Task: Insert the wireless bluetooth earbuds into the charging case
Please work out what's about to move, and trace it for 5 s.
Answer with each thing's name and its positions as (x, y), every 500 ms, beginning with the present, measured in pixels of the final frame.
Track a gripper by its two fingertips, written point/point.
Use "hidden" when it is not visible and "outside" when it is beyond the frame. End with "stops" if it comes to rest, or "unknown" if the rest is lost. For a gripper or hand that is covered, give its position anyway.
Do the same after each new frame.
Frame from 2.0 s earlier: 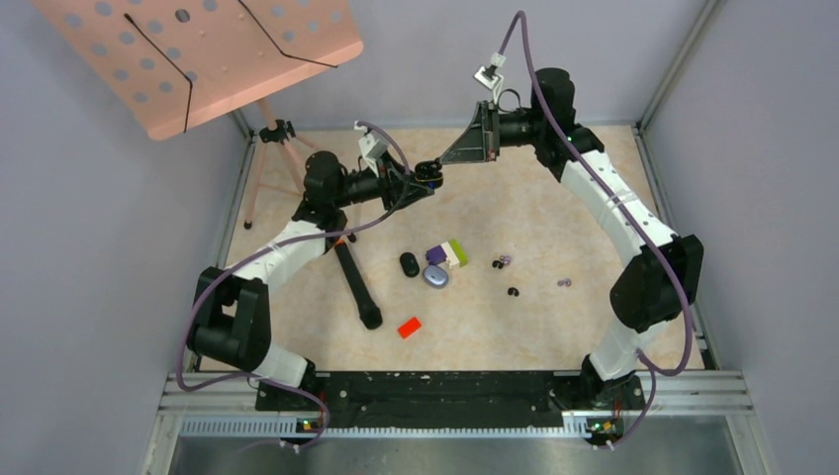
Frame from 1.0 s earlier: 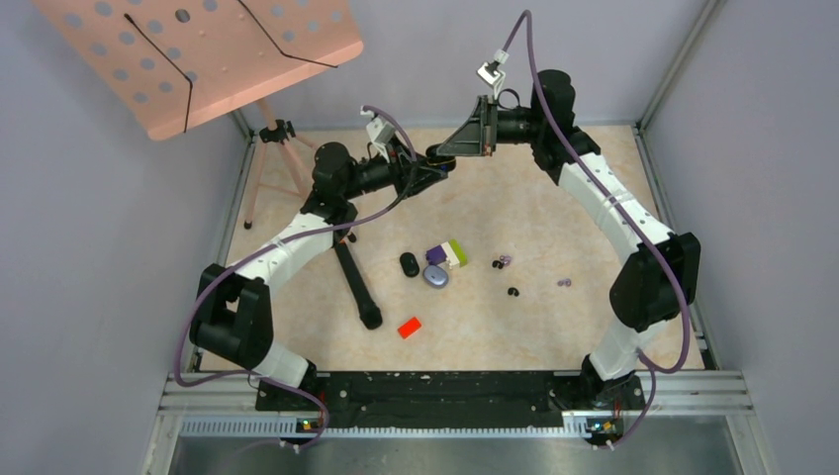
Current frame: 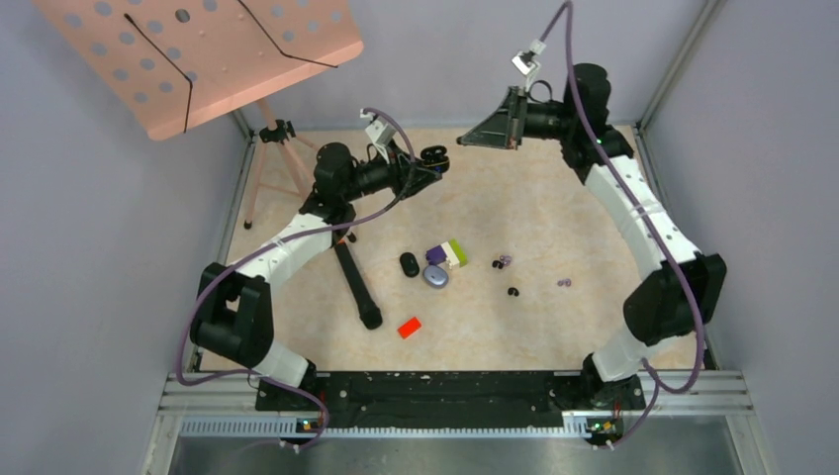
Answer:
black charging case: (435, 159) (418, 163) (408, 166) (407, 167) (405, 166) (403, 166) (400, 167) (400, 167) (405, 167) (440, 167) (445, 172)
black stemmed earbud: (460, 140) (511, 212) (542, 256) (540, 257) (540, 257) (540, 257) (540, 257) (541, 258) (528, 242) (474, 159) (441, 161)
robot's left gripper: (436, 168)/(440, 173) (413, 173)/(418, 176) (408, 178)/(413, 181) (407, 178)/(413, 182) (406, 177)/(412, 180) (404, 177)/(410, 180) (401, 177)/(407, 180) (401, 177)/(406, 180) (404, 177)/(410, 181) (440, 177)/(442, 183) (448, 179)/(450, 186)
robot's right gripper: (462, 139)/(463, 139) (531, 226)/(533, 227) (540, 255)/(542, 256) (537, 247)/(544, 251) (534, 235)/(543, 233) (530, 251)/(537, 248) (532, 256)/(539, 253) (536, 259)/(541, 257) (527, 251)/(531, 250) (478, 148)/(480, 144) (438, 156)/(440, 152)

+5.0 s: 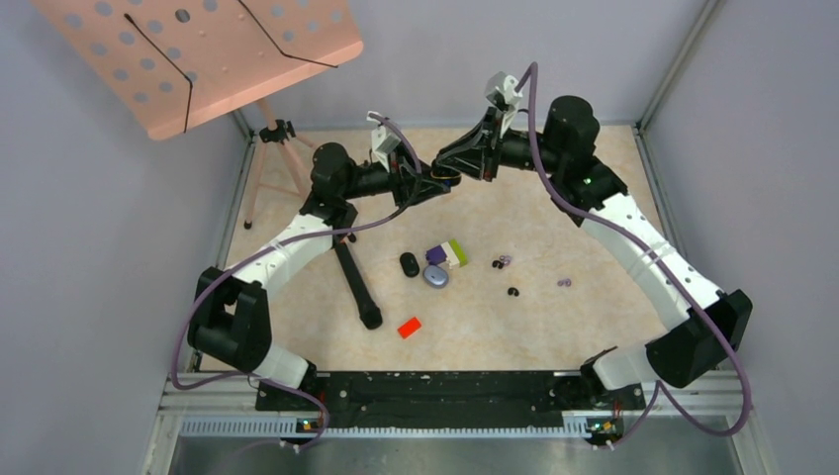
robot's right gripper: (436, 157)/(438, 153) (434, 162)/(436, 158) (434, 160)/(436, 156) (434, 163)/(437, 159) (437, 164)/(439, 160) (438, 162)/(440, 158) (438, 163)/(441, 159) (438, 167)/(440, 163) (437, 173)/(439, 169) (434, 175)/(435, 171) (432, 178)/(435, 171)

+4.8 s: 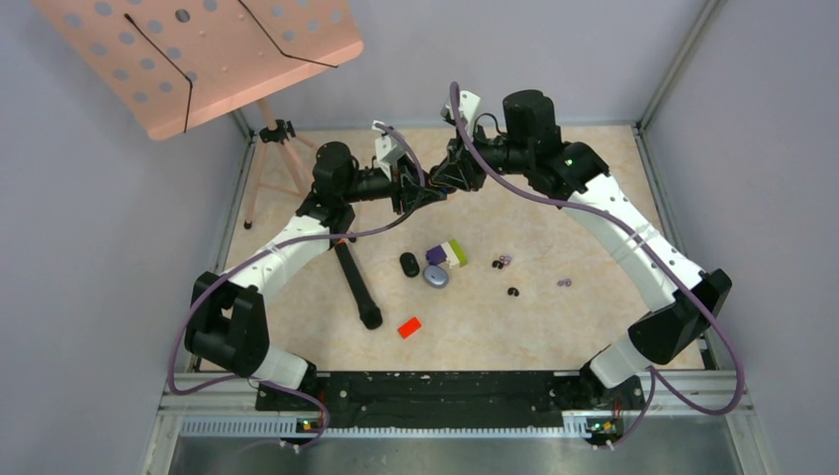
black charging case: (442, 178) (442, 181) (443, 184) (442, 185) (446, 186) (473, 207) (489, 230) (494, 226) stops
robot's left gripper: (445, 186)/(447, 194) (446, 188)/(447, 195) (446, 188)/(447, 196) (445, 191)/(446, 199) (445, 189)/(447, 196) (474, 213)/(477, 216) (484, 239)/(489, 240) (481, 235)/(497, 237) (462, 209)/(487, 222) (397, 228)/(427, 244) (348, 257)/(380, 256)
robot's right gripper: (433, 177)/(435, 172) (429, 181)/(435, 170) (430, 171)/(437, 157) (442, 179)/(450, 158) (448, 194)/(456, 171) (523, 194)/(545, 184) (527, 206)/(550, 196) (527, 209)/(550, 200) (524, 217)/(545, 205) (467, 255)/(473, 241) (441, 284)/(445, 267)

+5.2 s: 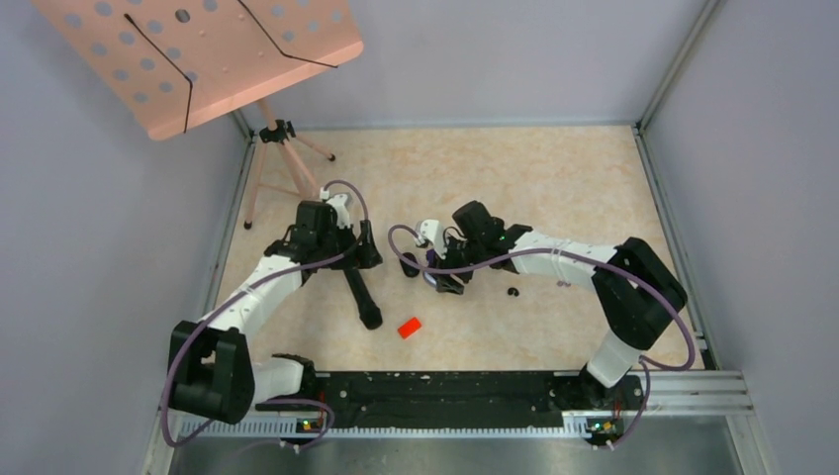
blue-gray oval charging case: (435, 276) (435, 276) hidden hidden (448, 196) (445, 193) (448, 186) (449, 184) (447, 190) (453, 198) (452, 199)
robot's left gripper: (350, 261)/(380, 260) (345, 257)/(374, 253) (347, 254)/(373, 248) (395, 197)/(410, 207) (430, 174)/(438, 187) (446, 176)/(450, 184) (448, 183)/(451, 187) (455, 188)/(453, 188) (449, 190)/(448, 186) (456, 197)/(455, 191) (456, 198)/(456, 192)
robot's right gripper: (437, 289)/(443, 266) (432, 287)/(443, 266) (430, 279)/(439, 265) (442, 196)/(452, 177) (442, 197)/(452, 177) (434, 201)/(444, 181) (436, 194)/(447, 174) (448, 200)/(456, 177) (465, 224)/(467, 194) (467, 218)/(467, 193) (461, 207)/(460, 193)

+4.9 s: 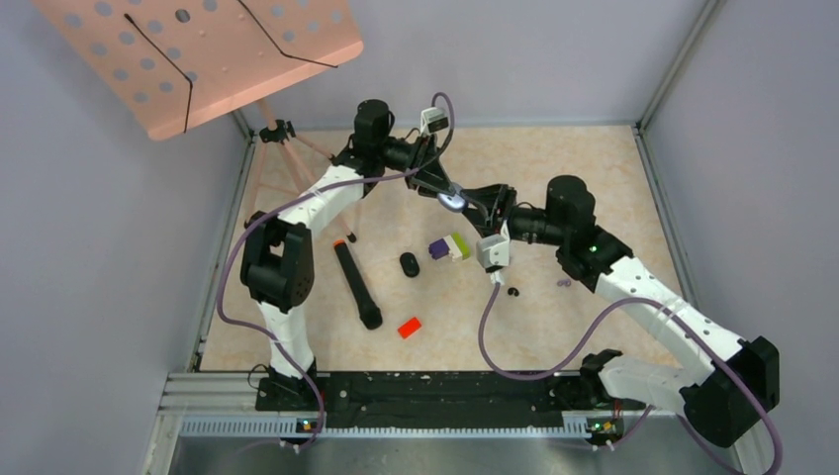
blue-gray oval charging case: (452, 199) (452, 201) (457, 219) (465, 258) (474, 287) (477, 289) (477, 284) (477, 283) (472, 283) (465, 283) (462, 281)
robot's left gripper: (456, 197)/(455, 192) (455, 196)/(454, 190) (444, 190)/(444, 171) (410, 212)/(431, 210) (369, 243)/(397, 240) (363, 237)/(390, 232) (366, 235)/(392, 230) (373, 232)/(395, 230) stops
robot's right gripper: (461, 208)/(461, 192) (460, 207)/(458, 197) (466, 224)/(465, 214) (472, 261)/(468, 250) (479, 298)/(475, 292) (464, 287)/(461, 277) (486, 295)/(479, 269) (485, 277)/(473, 257) (488, 282)/(472, 266) (478, 283)/(464, 268) (474, 285)/(465, 273)

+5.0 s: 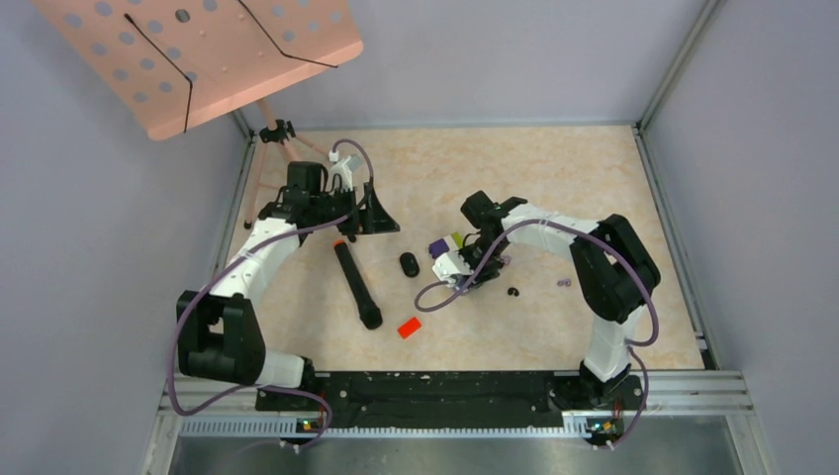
blue-gray oval charging case: (461, 281) (458, 257) (452, 227) (449, 217) (450, 217) (450, 217) (450, 216) (453, 217) (458, 219) hidden hidden
robot's left gripper: (378, 229)/(398, 227) (388, 228)/(407, 225) (431, 197)/(445, 205) (410, 203)/(431, 206) (387, 213)/(410, 215) (374, 220)/(397, 218) (371, 225)/(395, 222) (371, 223)/(394, 220) (398, 210)/(414, 210) (423, 202)/(435, 206) (433, 205)/(436, 206)
robot's right gripper: (474, 285)/(465, 273) (474, 267)/(471, 250) (466, 219)/(467, 214) (464, 210)/(466, 206) (457, 207)/(463, 196) (442, 211)/(463, 205) (443, 218)/(462, 216) (445, 222)/(460, 216) (450, 207)/(456, 188) (434, 212)/(436, 192) (433, 216)/(437, 195)

